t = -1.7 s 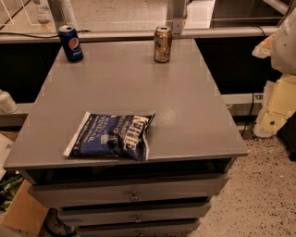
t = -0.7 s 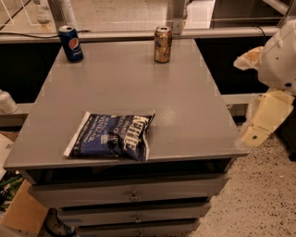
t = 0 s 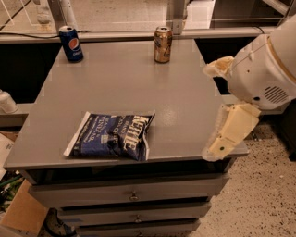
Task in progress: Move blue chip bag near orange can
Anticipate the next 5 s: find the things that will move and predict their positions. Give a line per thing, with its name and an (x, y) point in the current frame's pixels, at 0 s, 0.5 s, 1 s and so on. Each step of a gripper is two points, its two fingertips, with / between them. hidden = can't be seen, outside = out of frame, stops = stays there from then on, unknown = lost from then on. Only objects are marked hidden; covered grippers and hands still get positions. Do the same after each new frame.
blue chip bag: (112, 136) (112, 136) (112, 136) (112, 136) (112, 136) (112, 136) (114, 135) (119, 132) (128, 125) (136, 115) (136, 116)
robot gripper: (207, 157)/(205, 70) (207, 159)/(206, 72) (183, 162)/(187, 77) (153, 163)/(162, 84) (132, 160)/(144, 91) (112, 157)/(125, 98) (110, 148)/(119, 109) (117, 135)/(122, 115) (125, 124)/(130, 107) (134, 114)/(139, 98) (134, 114)/(139, 99)

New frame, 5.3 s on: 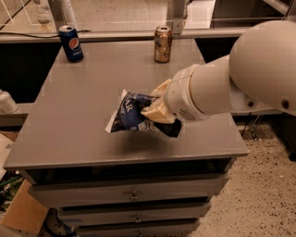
blue chip bag: (144, 114) (158, 101) (167, 89) (172, 81) (175, 77) (182, 66) (190, 55) (189, 56) (184, 60) (180, 63) (179, 63)
orange can: (163, 44) (163, 44) (163, 44) (163, 44) (163, 44) (163, 43) (163, 41) (162, 41) (160, 40) stops
robot gripper: (142, 112)/(148, 97) (157, 99)/(162, 85) (166, 88)/(172, 75) (171, 81)/(176, 69) (174, 76)/(179, 65) (182, 65)/(187, 54) (189, 53)/(194, 43) (188, 54)/(193, 43) (183, 59)/(188, 48) (179, 64)/(183, 52) (178, 65)/(182, 52)

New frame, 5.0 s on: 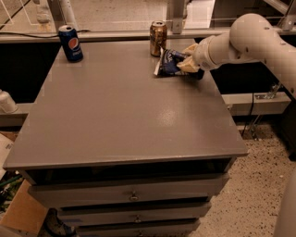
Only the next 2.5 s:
blue chip bag: (179, 63) (176, 68) (172, 78) stops
robot gripper: (178, 65)/(182, 52) (172, 77)/(182, 50) (172, 85)/(190, 35) (182, 71)/(208, 19) (203, 66)/(239, 10) (221, 65)/(263, 6)

